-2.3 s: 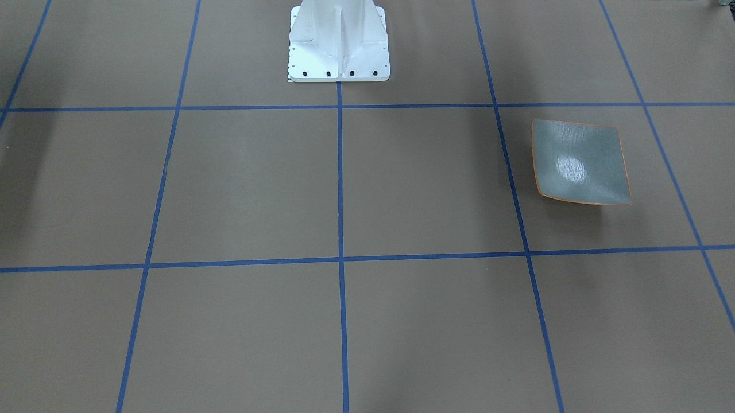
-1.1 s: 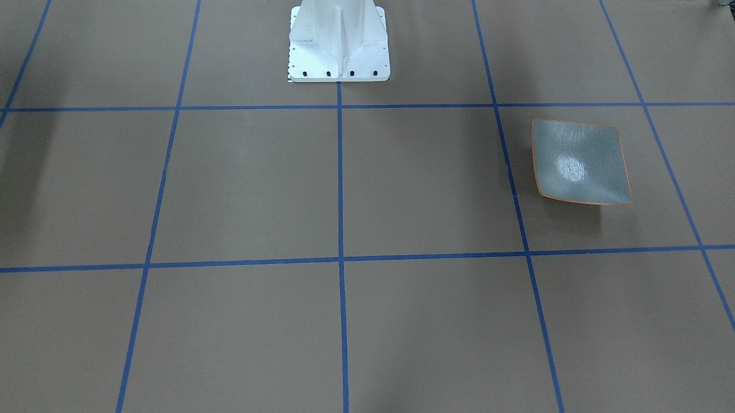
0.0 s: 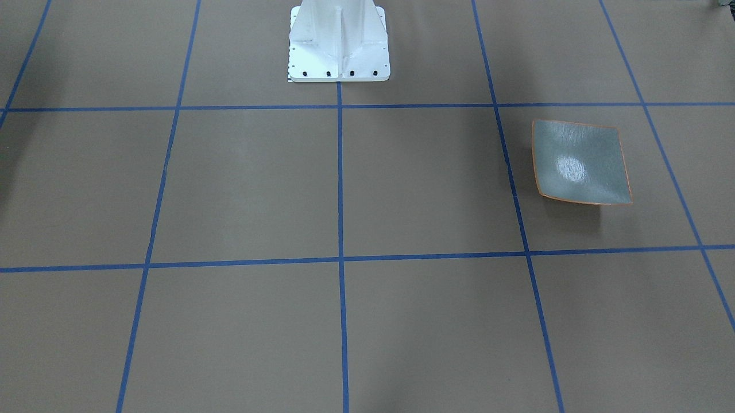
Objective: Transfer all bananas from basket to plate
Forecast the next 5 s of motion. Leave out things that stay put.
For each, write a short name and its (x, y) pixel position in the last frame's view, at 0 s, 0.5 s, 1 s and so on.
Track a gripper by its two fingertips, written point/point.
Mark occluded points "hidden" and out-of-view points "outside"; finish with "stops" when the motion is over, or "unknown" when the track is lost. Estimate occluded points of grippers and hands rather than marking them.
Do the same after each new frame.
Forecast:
robot's left gripper: outside outside outside outside outside outside outside outside outside (704, 136)/(658, 103) (585, 141)/(542, 104)
robot's right gripper: outside outside outside outside outside outside outside outside outside (108, 195)/(90, 192) (180, 180)/(163, 174)

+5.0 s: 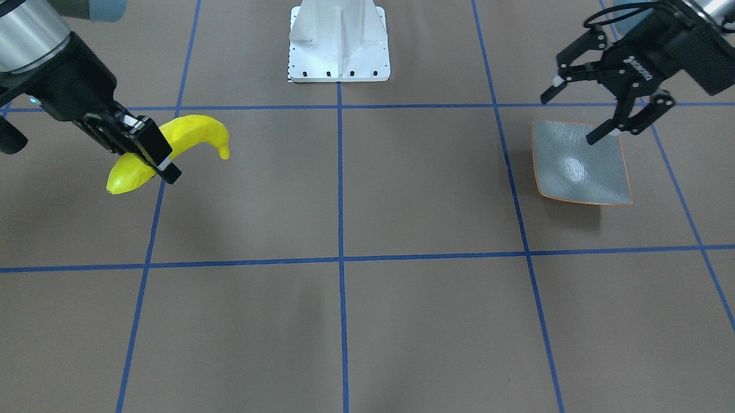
smooth yellow banana: (167, 147) (210, 136) (254, 126) (293, 115) (303, 102) (314, 88) (322, 75) (328, 62) (331, 61) (334, 62) (374, 75)
robot's left gripper: (585, 141)/(542, 104) (465, 135)/(424, 97) (407, 119)/(367, 79) (377, 104)/(339, 60) (356, 82)/(322, 32) (353, 76)/(320, 25) (349, 72)/(318, 21) (339, 65)/(316, 28) (333, 60)/(318, 37) (336, 64)/(322, 41) (364, 71)/(349, 51)
robot's right gripper: (180, 180)/(163, 174) (244, 159)/(225, 151) (281, 156)/(261, 146) (307, 144)/(286, 135) (330, 135)/(308, 133) (334, 108)/(312, 109) (344, 86)/(322, 89) (349, 76)/(327, 81) (350, 72)/(326, 79) (349, 66)/(299, 82) (283, 112)/(232, 122)

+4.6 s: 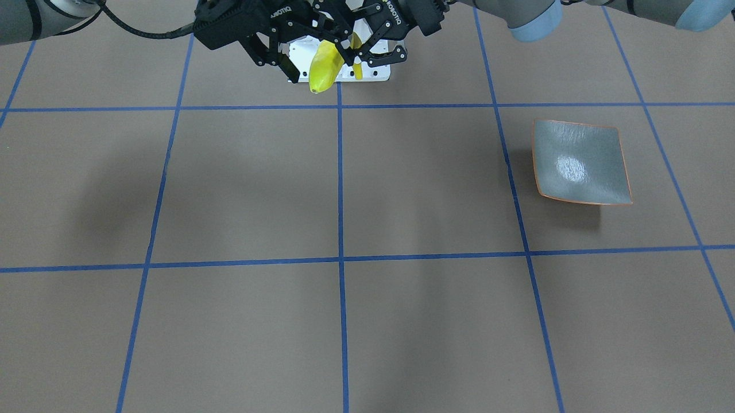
smooth yellow banana: (334, 62) (381, 77) (427, 92) (495, 110) (570, 131) (583, 146) (583, 159) (586, 163) (580, 158) (575, 154) (575, 154)
robot's left gripper: (337, 64)/(322, 42) (372, 72)/(357, 52) (442, 94)/(428, 79) (524, 115)/(509, 106) (568, 123)/(552, 117) (581, 138)/(564, 134) (583, 148)/(561, 142) (589, 148)/(551, 136) (587, 142)/(549, 128) stops
robot's right gripper: (344, 69)/(293, 85) (267, 123)/(217, 132) (146, 200)/(91, 204) (46, 212)/outside outside outside outside outside outside outside outside

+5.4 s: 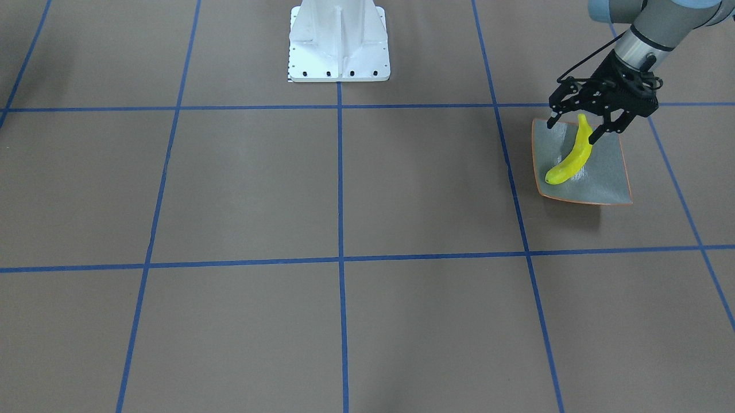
yellow banana with brown tip: hidden hidden hidden hidden hidden hidden hidden hidden hidden (44, 171) (144, 154)
robot's left gripper: (587, 143)/(549, 128) (587, 143)/(549, 129) (587, 144)/(548, 129) (587, 144)/(548, 129) (587, 143)/(549, 128) (586, 143)/(548, 128) (573, 146)/(535, 129) (539, 148)/(501, 128) (479, 131)/(442, 104) (434, 105)/(398, 78) (404, 92)/(369, 67)
robot's right gripper: outside outside outside outside outside outside outside outside outside (52, 141)/(31, 156) (156, 131)/(136, 147)

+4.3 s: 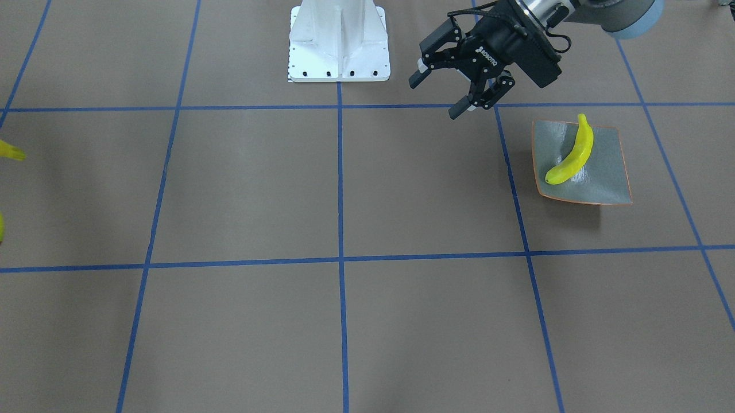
yellow banana with brown tip: (1, 179) (101, 161) (200, 144) (290, 125) (318, 101) (345, 77) (352, 70) (355, 65) stops
robot's left gripper: (445, 113)/(408, 84) (419, 95)/(384, 69) (384, 88)/(349, 62) (375, 87)/(339, 62) (372, 91)/(337, 67) (371, 95)/(337, 72) (364, 100)/(333, 80) (356, 98)/(332, 82) (353, 96)/(333, 83) stops
robot's right gripper: (3, 149)/outside (108, 135)/(89, 151) (215, 119)/(196, 135) (298, 93)/(279, 110) (333, 69)/(316, 87) (351, 47)/(334, 65) (356, 39)/(339, 58) (357, 39)/(340, 58) (357, 38)/(340, 57) (360, 27)/(339, 52) (358, 16)/(321, 60)

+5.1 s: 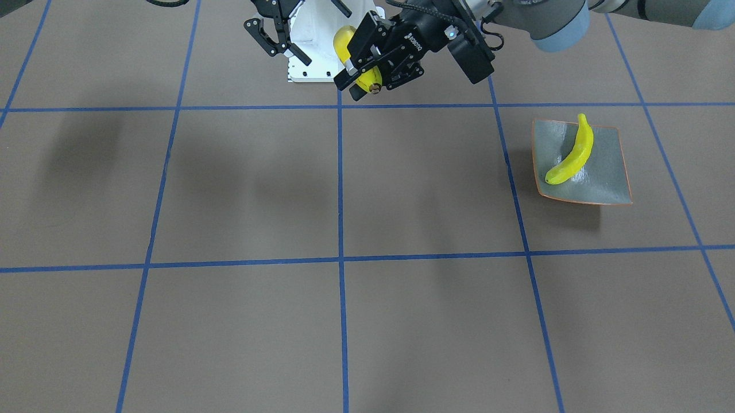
yellow banana with brown tip: (357, 60) (375, 66) (407, 78) (474, 107) (542, 135) (597, 153) (622, 157) (609, 159) (596, 162) (588, 163) (589, 163)
robot's left gripper: (351, 96)/(338, 86) (369, 102)/(357, 93) (420, 121)/(409, 115) (491, 150)/(480, 147) (553, 169)/(540, 168) (606, 183)/(591, 185) (636, 182)/(620, 187) (624, 183)/(607, 187) (634, 176)/(593, 186) (611, 163)/(568, 166) (600, 161)/(557, 162)
robot's right gripper: (350, 24)/(313, 67) (293, 95)/(251, 128) (189, 173)/(143, 197) (80, 205)/(29, 227) (3, 210)/outside outside outside outside outside outside outside

